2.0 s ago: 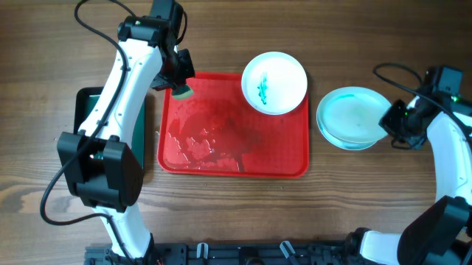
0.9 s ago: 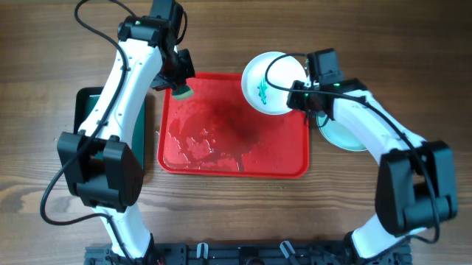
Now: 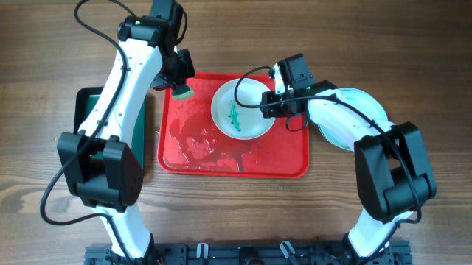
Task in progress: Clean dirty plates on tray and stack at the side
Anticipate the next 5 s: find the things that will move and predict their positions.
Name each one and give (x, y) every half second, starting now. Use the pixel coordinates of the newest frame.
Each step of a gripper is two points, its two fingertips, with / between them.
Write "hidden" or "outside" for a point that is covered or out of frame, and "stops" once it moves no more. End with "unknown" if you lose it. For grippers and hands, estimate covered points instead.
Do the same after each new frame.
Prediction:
white plate: (243, 109) (235, 111) (228, 113) (226, 114) (225, 118) (223, 125) (220, 127) (218, 129) (217, 126) (216, 122) (215, 120)
green sponge: (181, 91) (181, 91) (205, 110) (219, 122) (221, 131) (217, 140) (215, 142) (212, 145) (200, 132) (182, 112) (174, 108)
robot's left gripper: (179, 83)/(179, 83) (179, 83)/(180, 83) (190, 99)/(190, 99) (225, 124)/(225, 124) (207, 110)/(207, 110) (230, 116)/(230, 116) (205, 133)/(205, 133) (195, 129)/(195, 129) (229, 117)/(229, 117) (180, 104)/(180, 104) (166, 100)/(166, 100)
robot's right gripper: (262, 108)/(277, 107) (259, 115)/(266, 116) (256, 116)/(256, 116) (255, 117)/(256, 117) (255, 117)/(255, 117) (251, 123)/(252, 123) (246, 126)/(247, 126) (247, 125)/(247, 125) (247, 125)/(248, 125) (245, 117)/(248, 117) (245, 116)/(246, 116)

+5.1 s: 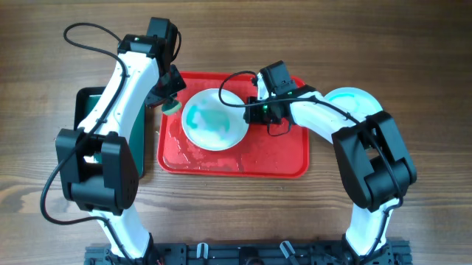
white plate: (215, 119) (264, 96) (279, 82) (294, 103) (315, 108) (335, 114) (351, 118) stops
green sponge: (172, 107) (173, 107) (173, 107) (185, 104) (161, 116) (136, 129) (116, 138) (112, 135) stops
robot's left gripper: (166, 100)/(166, 100) (168, 100)/(168, 100) (168, 100)/(168, 100) (180, 96)/(181, 96) (184, 95)/(184, 95) (120, 118)/(120, 118) (91, 133)/(119, 109) (82, 91)/(116, 64) (82, 91)/(116, 64) (82, 91)/(116, 64) (80, 87)/(115, 59)
robot's right gripper: (246, 118)/(246, 118) (297, 89)/(297, 89) (298, 83)/(298, 83) (330, 105)/(331, 105) (382, 126)/(392, 133) (308, 104)/(331, 109) (300, 104)/(324, 108) (350, 80)/(400, 79) (330, 100)/(374, 92) (316, 141)/(354, 133) (316, 141)/(354, 133)

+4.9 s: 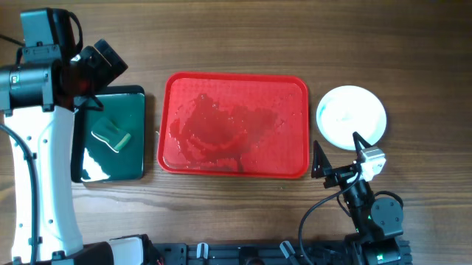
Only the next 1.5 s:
robot's left gripper: (82, 91)/(116, 64) (112, 127)/(148, 119) (121, 141)/(160, 140) (127, 140)/(166, 141)

